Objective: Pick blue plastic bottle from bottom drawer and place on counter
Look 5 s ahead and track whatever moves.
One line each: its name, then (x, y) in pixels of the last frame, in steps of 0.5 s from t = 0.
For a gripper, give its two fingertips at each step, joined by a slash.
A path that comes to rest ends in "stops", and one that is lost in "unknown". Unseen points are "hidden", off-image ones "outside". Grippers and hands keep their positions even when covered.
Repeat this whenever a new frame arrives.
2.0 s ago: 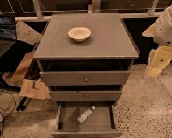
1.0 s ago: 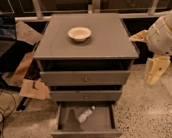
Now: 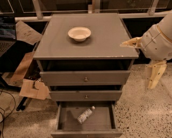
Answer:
robot gripper: (120, 45)/(149, 89) (112, 56)/(148, 96) (101, 77)/(141, 110) (99, 83)/(137, 114) (97, 88)/(133, 118) (95, 94)/(128, 122) (93, 98)/(120, 129) (91, 99)/(115, 131) (92, 101)/(113, 132) (92, 102)/(112, 134) (94, 103)/(107, 135)

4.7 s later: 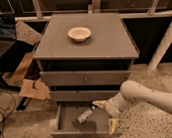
robot gripper: (92, 103)/(111, 134) (96, 103)/(106, 136) (97, 102)/(102, 134) (97, 99)/(101, 129) (97, 99)/(99, 128) (94, 100)/(95, 126) (92, 100)/(93, 125) (90, 102)/(92, 127) (88, 103)/(91, 127) (86, 102)/(89, 126) (85, 102)/(87, 125)

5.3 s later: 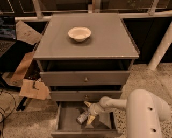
clear plastic bottle with blue-white label: (86, 115) (86, 115) (86, 115) (86, 115) (86, 115) (86, 115) (86, 116) (85, 116) (84, 118) stops
robot gripper: (84, 102)/(87, 125) (82, 103)/(85, 125) (82, 104)/(85, 126) (82, 105)/(84, 127) (83, 106)/(84, 127) (82, 107)/(84, 128) (82, 109)/(83, 126) (81, 111)/(83, 123) (81, 113)/(82, 123) stops

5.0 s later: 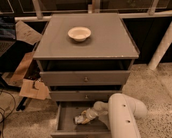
clear plastic bottle with blue-white label: (84, 118) (84, 119) (85, 119) (85, 118) (83, 115) (83, 106) (83, 104) (82, 105) (79, 106) (77, 106) (75, 104)
robot gripper: (81, 114)/(82, 124) (82, 114)/(82, 124) (83, 114)/(82, 124) (83, 113)/(81, 124) (80, 111)/(80, 121) (80, 102)/(80, 112) (80, 101)/(81, 111) (78, 101)/(79, 112) (75, 102)/(77, 113) (72, 102)/(74, 114) (70, 99)/(73, 113)

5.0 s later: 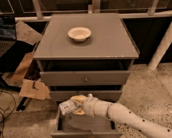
clear plastic bottle with blue-white label: (75, 104) (74, 94) (74, 81) (72, 67) (71, 60) (75, 53) (85, 37) (93, 30) (96, 27) (98, 24) (100, 23)
robot gripper: (70, 99)/(73, 113) (67, 89)/(71, 104) (66, 76)/(72, 92) (63, 63)/(69, 79) (61, 56)/(69, 73) (65, 48)/(71, 65) (74, 33)/(80, 50) (83, 25)/(89, 42) (86, 23)/(92, 39) (89, 20)/(94, 35) (90, 19)/(96, 33)

